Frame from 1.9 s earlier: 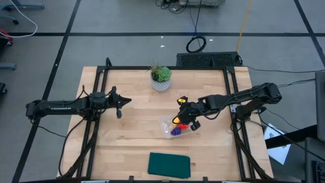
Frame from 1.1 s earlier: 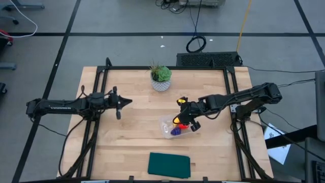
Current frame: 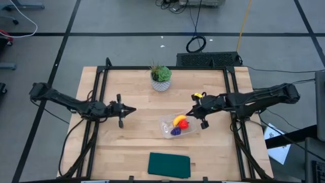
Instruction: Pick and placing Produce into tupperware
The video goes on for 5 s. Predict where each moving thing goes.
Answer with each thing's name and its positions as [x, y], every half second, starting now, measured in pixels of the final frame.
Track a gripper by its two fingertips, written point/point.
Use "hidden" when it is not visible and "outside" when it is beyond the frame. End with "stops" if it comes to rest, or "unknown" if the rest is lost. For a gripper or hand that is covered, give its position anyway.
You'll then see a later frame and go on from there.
robot's right gripper: [186, 114]/[186, 114] [188, 113]/[188, 113] [192, 109]/[192, 109] [196, 112]/[196, 112] [197, 112]/[197, 112] [197, 116]/[197, 116] [197, 118]/[197, 118] [195, 119]/[195, 119] [193, 121]/[193, 121] [192, 123]/[192, 123] [193, 124]/[193, 124]

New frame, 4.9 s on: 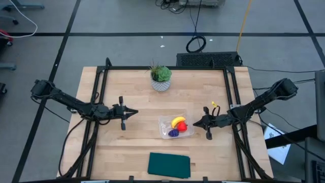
robot's right gripper: [193, 125]/[193, 125] [192, 124]/[192, 124] [190, 128]/[190, 128] [190, 129]/[190, 129] [191, 129]/[191, 129] [191, 130]/[191, 130] [191, 130]/[191, 130] [189, 131]/[189, 131] [191, 129]/[191, 129] [194, 126]/[194, 126] [195, 122]/[195, 122]

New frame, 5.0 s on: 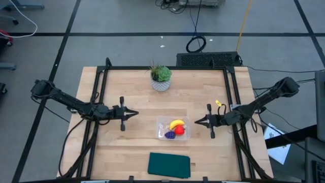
robot's left gripper: [139, 113]/[139, 114] [138, 106]/[138, 107] [131, 103]/[131, 104] [129, 99]/[129, 100] [127, 98]/[127, 99] [125, 99]/[125, 100] [127, 103]/[127, 104] [127, 106]/[127, 107] stops
robot's right gripper: [195, 122]/[195, 122] [194, 114]/[194, 114] [198, 109]/[198, 109] [199, 106]/[199, 106] [199, 105]/[199, 105] [201, 106]/[201, 106] [202, 110]/[202, 110] stops

